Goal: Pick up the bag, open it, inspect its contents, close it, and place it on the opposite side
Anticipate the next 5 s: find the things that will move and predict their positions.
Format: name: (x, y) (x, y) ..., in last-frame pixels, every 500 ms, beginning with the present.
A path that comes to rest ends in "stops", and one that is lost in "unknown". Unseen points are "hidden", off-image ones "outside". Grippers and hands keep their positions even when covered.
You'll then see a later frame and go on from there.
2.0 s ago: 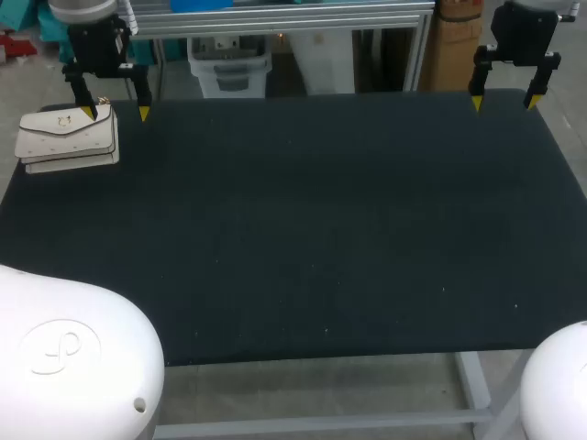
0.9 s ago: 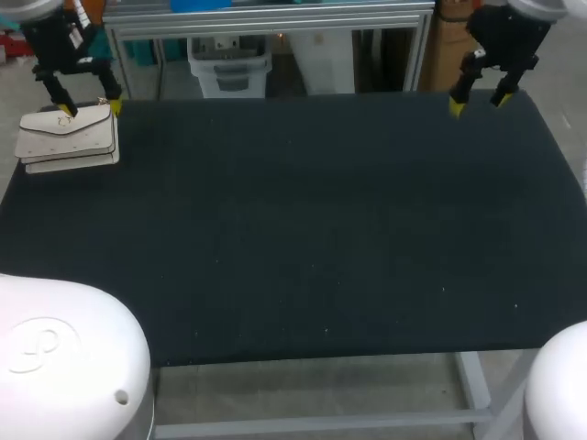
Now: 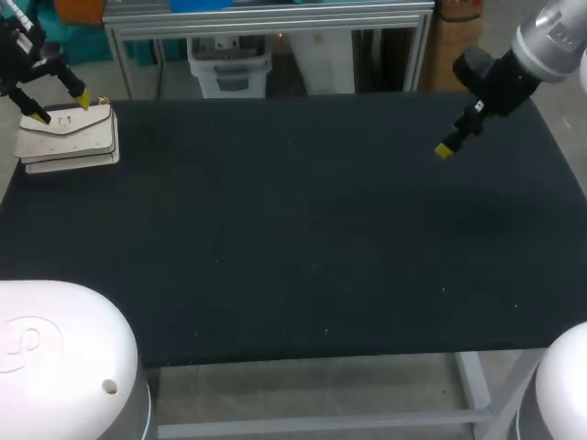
white handbag: (68, 138) (68, 138) (68, 138) (68, 138) (68, 138) (68, 138) (69, 138) (73, 137) (82, 142) (108, 153) (135, 165)
robot's left gripper: (63, 109) (47, 108) (14, 114) (4, 121) outside (7, 134) (23, 140) (27, 141) (32, 140) (58, 150) (89, 152)
robot's right gripper: (453, 136) (430, 150) (418, 171) (412, 181) stops

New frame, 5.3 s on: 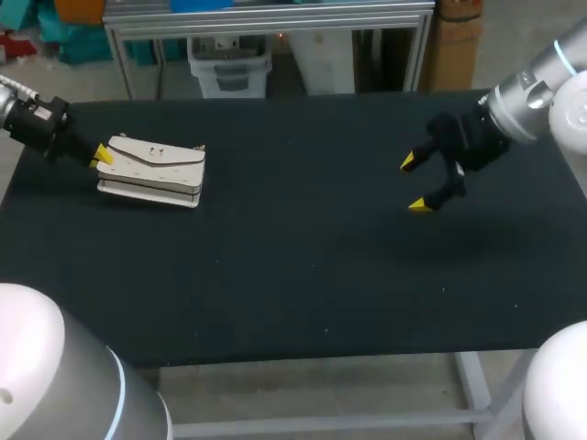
white handbag: (151, 172) (160, 174) (174, 176) (195, 160) (228, 163) (260, 191) (275, 203) (276, 203) (291, 210) (297, 214) (297, 214)
robot's left gripper: (104, 160) (117, 166) (124, 165) (148, 149) (182, 144) (215, 188) (229, 201) (230, 202) (249, 217) (249, 218) (231, 207)

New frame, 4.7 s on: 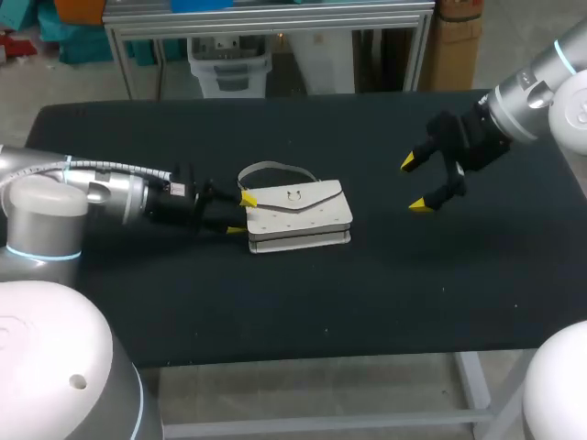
robot's left gripper: (244, 214) (228, 203) (227, 197) (227, 194) (222, 172) (221, 169) (227, 166) (234, 174) (236, 170) (239, 179) (244, 181)
robot's right gripper: (413, 184) (413, 184) (413, 183) (401, 187) (390, 194) (387, 196) (359, 212) (351, 221) (347, 224) (342, 223) (339, 217)

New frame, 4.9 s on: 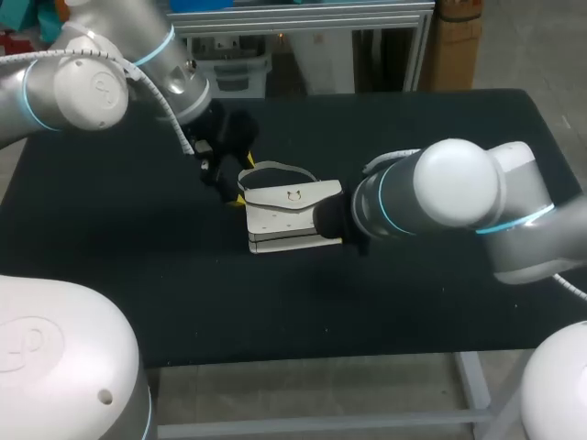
robot's left gripper: (244, 180) (246, 182) (249, 182) (251, 178) (249, 181) (249, 181) (257, 183) (265, 211) (265, 209) (269, 208) (273, 207)
robot's right gripper: (341, 217) (335, 213) (333, 212) (331, 219) (329, 223) stops

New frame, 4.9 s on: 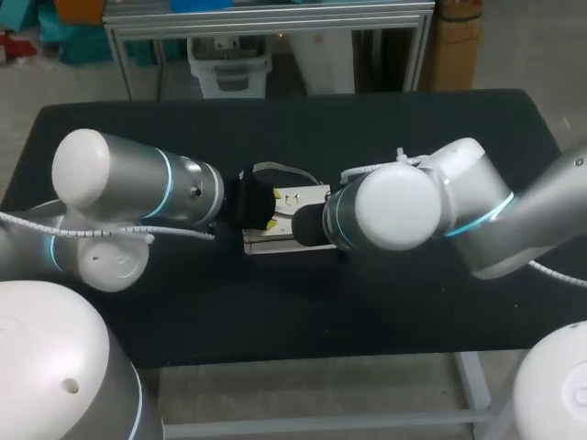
robot's left gripper: (272, 207) (275, 202) (271, 195) (263, 181) (263, 183) (262, 193) (271, 184) (273, 177) (273, 176) (273, 176) (273, 169)
robot's right gripper: (328, 224) (328, 223) (327, 223) (327, 223) (328, 224) (328, 223) (328, 224) (328, 224) (328, 224) (328, 218) (331, 202)

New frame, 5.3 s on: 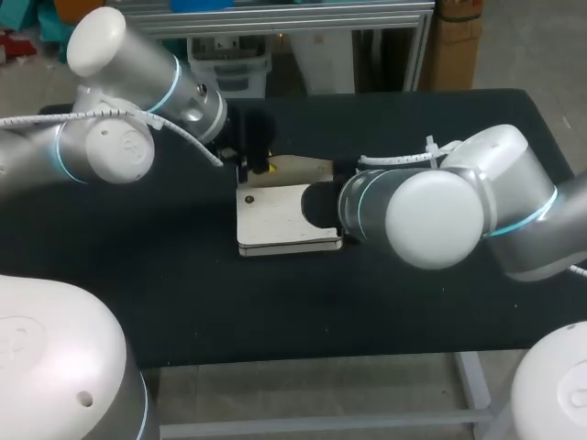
white handbag: (288, 208) (287, 202) (287, 201) (299, 191) (295, 181) (299, 191) (300, 195) stops
robot's left gripper: (270, 164) (268, 157) (268, 155) (279, 145) (275, 133) (281, 145) (284, 144) (283, 146) (283, 146) (280, 143) (278, 142)
robot's right gripper: (338, 194) (350, 180) (358, 177) (353, 179) (353, 174) (350, 174) (339, 168) (333, 169) (322, 169) (320, 177) (320, 186)

